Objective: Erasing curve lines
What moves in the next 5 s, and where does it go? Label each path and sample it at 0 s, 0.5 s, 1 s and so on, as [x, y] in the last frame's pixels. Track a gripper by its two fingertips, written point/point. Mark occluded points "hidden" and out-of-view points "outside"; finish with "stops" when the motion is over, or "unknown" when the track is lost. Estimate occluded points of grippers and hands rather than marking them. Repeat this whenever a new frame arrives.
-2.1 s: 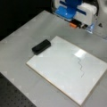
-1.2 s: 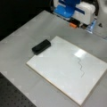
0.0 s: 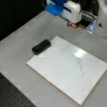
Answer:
white robot gripper: [68, 25]/[56, 18] [63, 26]/[52, 18] [58, 27]/[48, 19] [53, 30]/[44, 21] [49, 32]/[40, 23] [45, 35]/[37, 26] [44, 37]/[36, 29] [44, 41]/[36, 32] [43, 44]/[36, 36] [44, 48]/[36, 40] [45, 50]/[37, 43]

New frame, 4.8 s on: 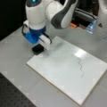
black whiteboard eraser: [41, 47] [41, 47] [41, 47] [41, 47] [41, 47] [41, 47] [41, 46] [41, 40] [44, 32] [48, 30] [54, 34]
white robot gripper: [45, 50]/[37, 42] [45, 50]/[37, 43] [46, 51]/[38, 43] [46, 51]/[38, 44] [45, 51]/[39, 44] [44, 50]/[39, 45] [44, 48]/[39, 44] [44, 43]/[39, 38] [46, 35]/[41, 30] [50, 33]/[46, 28] [56, 37]/[52, 32]

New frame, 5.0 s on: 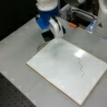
black whiteboard eraser: [54, 34] [59, 39] [65, 43] [70, 46] [74, 47] [75, 48] [76, 48] [76, 48] [76, 49] [77, 50] [77, 52]
white robot gripper: [56, 37]/[52, 32] [61, 42]/[58, 36] [67, 46]/[63, 40] [72, 49]/[69, 43] [77, 50]/[73, 45] [78, 51]/[73, 45] [78, 51]/[74, 46] [78, 52]/[74, 46] [79, 52]/[74, 47] [79, 53]/[75, 48] [79, 55]/[75, 50]

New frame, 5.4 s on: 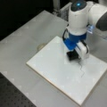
black whiteboard eraser: [77, 53] [77, 54] [78, 54] [78, 54] [79, 56] [81, 59] [82, 63] [81, 67] [81, 69] [83, 72] [84, 75]
white robot gripper: [80, 57]/[75, 51] [80, 57]/[75, 52] [80, 58]/[76, 53] [80, 58]/[76, 52] [82, 59]/[77, 54] [84, 63]/[79, 58] [85, 67]/[80, 61] [84, 70]/[79, 65] [84, 73]/[79, 67] [86, 76]/[81, 70] [87, 78]/[82, 73]

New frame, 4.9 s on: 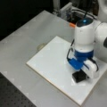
black whiteboard eraser: [84, 74] [85, 78] [87, 82] [87, 83] [86, 74] [83, 64] [74, 55] [64, 47] [57, 42] [49, 38] [40, 37]
white robot gripper: [87, 78]/[82, 72] [88, 82]/[83, 76] [89, 86]/[84, 80] [89, 86]/[85, 80] [89, 78]/[84, 72] [85, 68]/[80, 62] [77, 58]/[72, 53] [68, 49]/[62, 45] [61, 44]/[55, 40] [53, 40]/[47, 36] [44, 39]/[38, 35]

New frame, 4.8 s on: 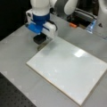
black whiteboard eraser: [43, 36] [36, 39] [36, 42] [37, 43] [39, 44] [40, 46] stops
white robot gripper: [47, 38]/[41, 34] [39, 41]/[34, 37] [39, 44]/[34, 40] [40, 45]/[35, 41] [43, 47]/[37, 43] [43, 48]/[38, 44] [44, 48]/[38, 44] [44, 49]/[37, 43] [45, 47]/[36, 40] [47, 44]/[38, 37] [50, 43]/[41, 36]

